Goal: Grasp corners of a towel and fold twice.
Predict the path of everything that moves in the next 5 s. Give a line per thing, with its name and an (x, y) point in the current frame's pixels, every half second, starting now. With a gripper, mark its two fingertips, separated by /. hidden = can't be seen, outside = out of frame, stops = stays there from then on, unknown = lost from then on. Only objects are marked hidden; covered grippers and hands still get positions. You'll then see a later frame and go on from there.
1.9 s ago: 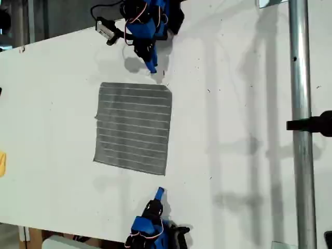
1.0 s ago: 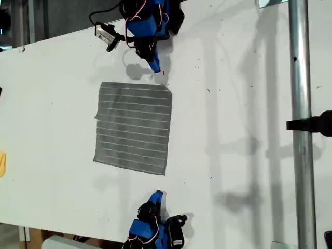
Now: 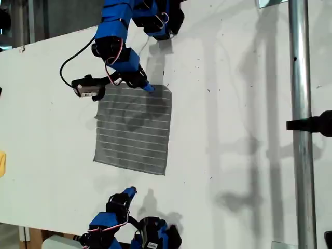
gray striped towel: (133, 127) (133, 127) (133, 127) (133, 127) (133, 127) (133, 128) (133, 128) (132, 128) (144, 127) (157, 127) (146, 121)
robot's left gripper: (134, 184)/(134, 184) (134, 184)/(134, 184) (135, 184)/(135, 184) (136, 184)/(136, 184) (139, 179)/(136, 186) (147, 168)/(142, 180) (157, 166)/(152, 179) (159, 165)/(159, 165) (160, 165)/(159, 165) (177, 173)/(177, 173) (144, 163)/(143, 163)
robot's right gripper: (145, 83)/(147, 87) (153, 82)/(164, 98) (154, 86)/(162, 96) (155, 91)/(155, 92) (154, 93)/(155, 93) (155, 93)/(155, 93) (156, 93)/(156, 93) (156, 92)/(156, 92) (156, 91)/(156, 91) (183, 91)/(183, 91) (143, 77)/(143, 77)

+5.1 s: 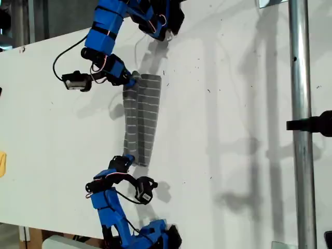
gray striped towel: (142, 119) (134, 115) (136, 116) (137, 115) (137, 114) (137, 114) (137, 114) (136, 116) (134, 124) (135, 125) (142, 111)
robot's left gripper: (134, 159)/(134, 159) (120, 155)/(120, 155) (134, 155)/(134, 155) (133, 163)/(128, 175) (142, 184)/(139, 199) (170, 187)/(169, 192) (172, 189)/(171, 193) stops
robot's right gripper: (132, 73)/(133, 73) (123, 72)/(123, 72) (142, 72)/(142, 72) (146, 63)/(147, 70) (155, 51)/(153, 65) (165, 44)/(159, 62) (154, 56)/(146, 75) (150, 58)/(144, 76) (143, 79)/(140, 94) (137, 92)/(136, 92) (146, 55)/(146, 56)

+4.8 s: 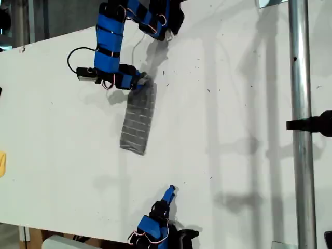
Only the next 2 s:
gray striped towel: (139, 114) (147, 106) (147, 111) stops
robot's right gripper: (143, 73)/(143, 74) (144, 80)/(144, 80) (141, 114)/(140, 126) (115, 107)/(113, 115) (149, 67)/(148, 68)

